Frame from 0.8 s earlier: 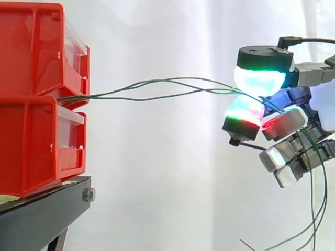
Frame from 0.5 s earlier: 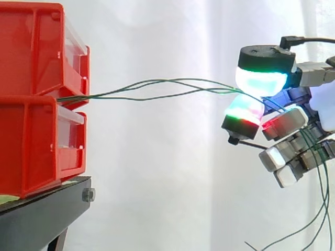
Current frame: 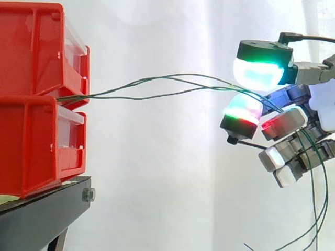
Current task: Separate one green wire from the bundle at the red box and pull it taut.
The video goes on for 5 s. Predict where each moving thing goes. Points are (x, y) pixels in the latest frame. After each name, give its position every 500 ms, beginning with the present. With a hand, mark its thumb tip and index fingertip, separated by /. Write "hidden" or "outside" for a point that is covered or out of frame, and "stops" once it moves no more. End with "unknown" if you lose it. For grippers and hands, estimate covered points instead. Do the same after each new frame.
green wire: (240, 88) (243, 90) (244, 90) (243, 91) (242, 91) (241, 90) (236, 89) (234, 89) (232, 92) (231, 95) (231, 97)
green wire: (243, 92) (245, 92) (246, 92) (245, 96) (245, 99) (244, 100) (236, 99) (234, 97) (212, 119) (186, 145) (169, 162)
green wire: (242, 90) (243, 90) (245, 91) (244, 93) (243, 95) (243, 96) (236, 93) (234, 92) (214, 115) (189, 144) (175, 162)
five-fingered robot hand: (256, 90)/(248, 94) (253, 91)/(251, 93) (255, 91)/(252, 93) (260, 94)/(250, 93) (265, 98)/(249, 94) (263, 97)/(248, 93) (258, 94)/(248, 93) (257, 94)/(247, 93) (258, 98)/(248, 96) (260, 104)/(249, 100) (261, 107)/(250, 103)

